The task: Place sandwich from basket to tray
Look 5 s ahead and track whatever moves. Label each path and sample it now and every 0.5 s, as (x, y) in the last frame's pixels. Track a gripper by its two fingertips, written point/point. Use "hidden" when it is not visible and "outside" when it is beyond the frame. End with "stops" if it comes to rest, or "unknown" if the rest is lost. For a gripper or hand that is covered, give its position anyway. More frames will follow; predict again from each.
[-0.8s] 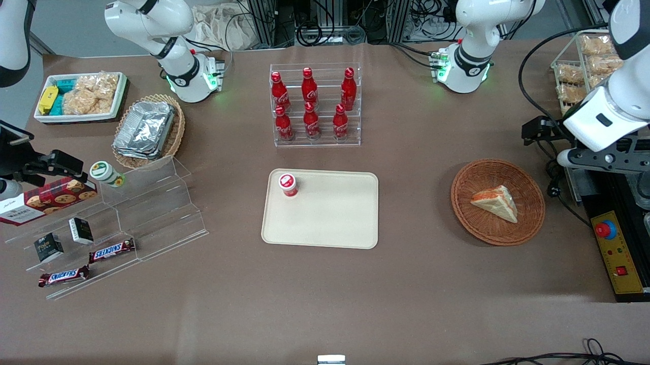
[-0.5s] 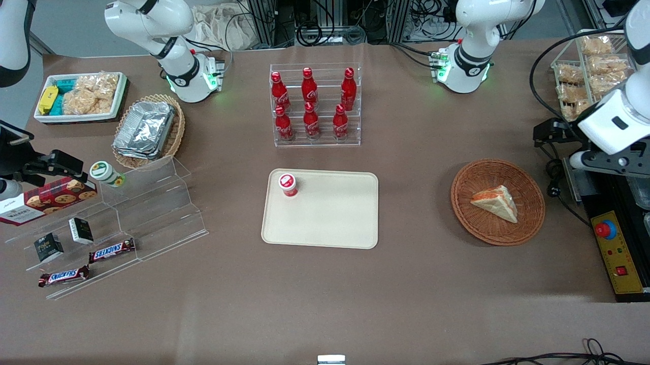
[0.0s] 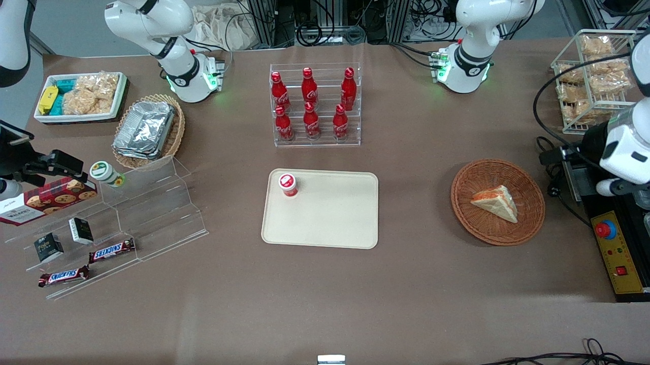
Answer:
wrapped triangular sandwich: (497, 203) (497, 203) (497, 203) (500, 203) (492, 199) (446, 199) (408, 202) hidden hidden hidden (356, 212)
gripper: (544, 168)/(580, 158) (515, 203)/(534, 182) (501, 216)/(510, 193) (496, 213)/(500, 201) (504, 199)/(509, 191) (436, 186)/(442, 184) (372, 201)/(378, 200) (351, 208)/(366, 208) (355, 214)/(386, 210) (424, 209)/(459, 198) (526, 189)/(565, 185)

